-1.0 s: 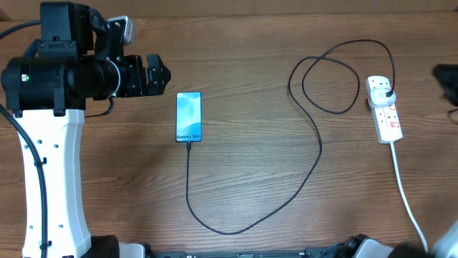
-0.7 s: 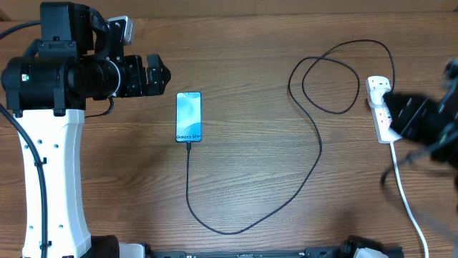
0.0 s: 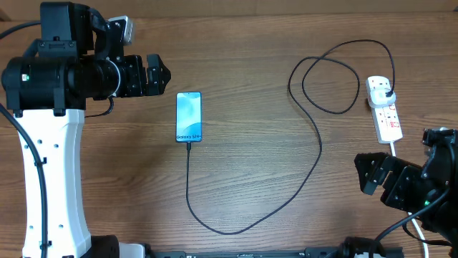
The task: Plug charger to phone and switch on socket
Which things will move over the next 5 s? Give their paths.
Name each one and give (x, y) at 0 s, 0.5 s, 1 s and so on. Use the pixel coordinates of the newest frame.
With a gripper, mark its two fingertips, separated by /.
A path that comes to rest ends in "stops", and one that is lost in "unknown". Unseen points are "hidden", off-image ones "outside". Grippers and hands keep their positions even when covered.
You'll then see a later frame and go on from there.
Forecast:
robot's left gripper: (130, 81)/(169, 76) (130, 81)/(169, 76) (130, 81)/(169, 76) (129, 81)/(169, 76) (129, 81)/(169, 76) (129, 81)/(169, 76) (129, 81)/(169, 76) (129, 81)/(169, 76) (129, 81)/(169, 76) (125, 127)/(165, 123) (123, 154)/(163, 154)
robot's right gripper: (359, 161)/(403, 175) (364, 155)/(409, 167) (355, 136)/(402, 137) (336, 137)/(378, 134) (326, 141)/(365, 136) (325, 141)/(363, 135) (320, 147)/(356, 142) stops

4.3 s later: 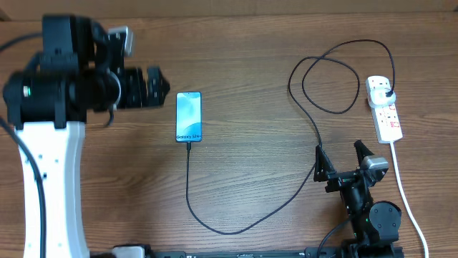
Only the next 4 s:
robot's left gripper: (129, 89)/(168, 84) (124, 153)/(164, 151) (122, 150)/(163, 152) (127, 147)/(166, 151) (123, 146)/(163, 150) (126, 149)/(164, 153) stops

